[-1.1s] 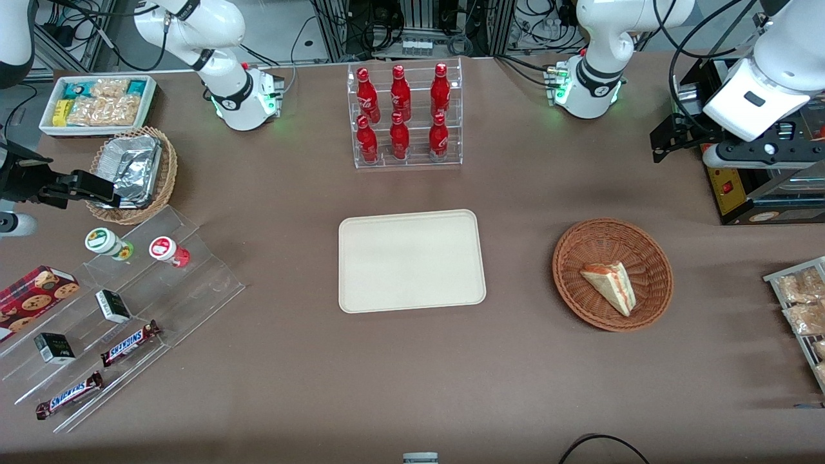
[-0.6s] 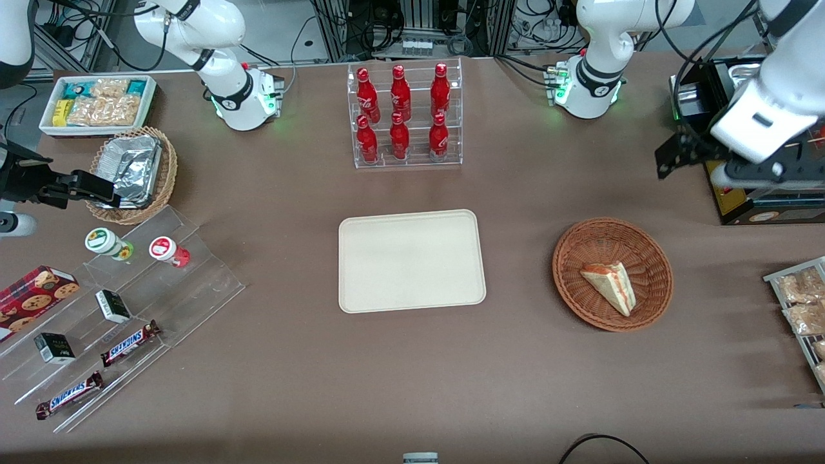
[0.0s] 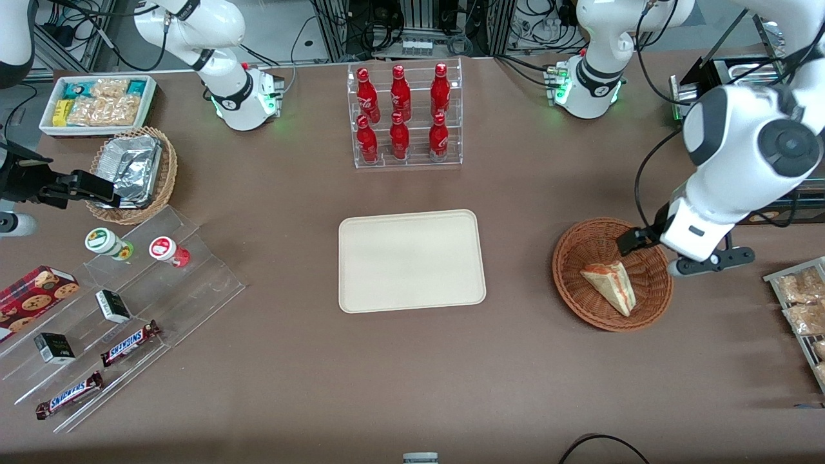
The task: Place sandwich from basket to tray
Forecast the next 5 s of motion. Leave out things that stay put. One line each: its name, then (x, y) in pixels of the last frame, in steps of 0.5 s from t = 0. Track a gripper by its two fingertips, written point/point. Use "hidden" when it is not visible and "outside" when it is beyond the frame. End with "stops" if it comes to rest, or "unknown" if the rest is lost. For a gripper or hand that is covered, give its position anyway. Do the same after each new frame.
triangular sandwich: (611, 285) (611, 285) (611, 285) (611, 285) (611, 285) (607, 278) (596, 268) (510, 257) (430, 247) (417, 254) (415, 255)
gripper: (624, 251)/(666, 243) (610, 280)/(642, 262) (607, 283)/(637, 264) (606, 283)/(634, 264) (602, 283)/(627, 266) (611, 281)/(620, 275) (595, 256)/(601, 253) (487, 226)/(494, 225) (429, 225)/(435, 225) (415, 238)/(421, 237) (414, 238)/(419, 238)

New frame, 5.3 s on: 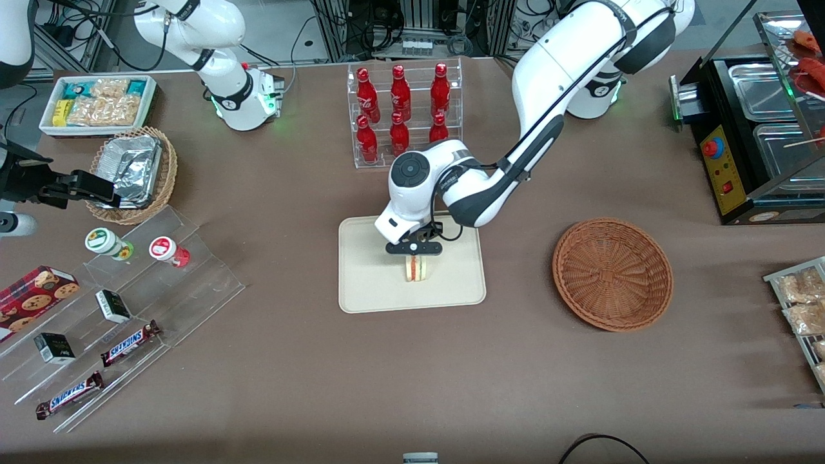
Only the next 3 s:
gripper: (413, 241)/(419, 241) (404, 246)/(427, 246) (434, 245)/(473, 236) (526, 221)/(573, 211) (631, 198)/(685, 195) (691, 178)/(743, 178) (703, 168)/(756, 170)

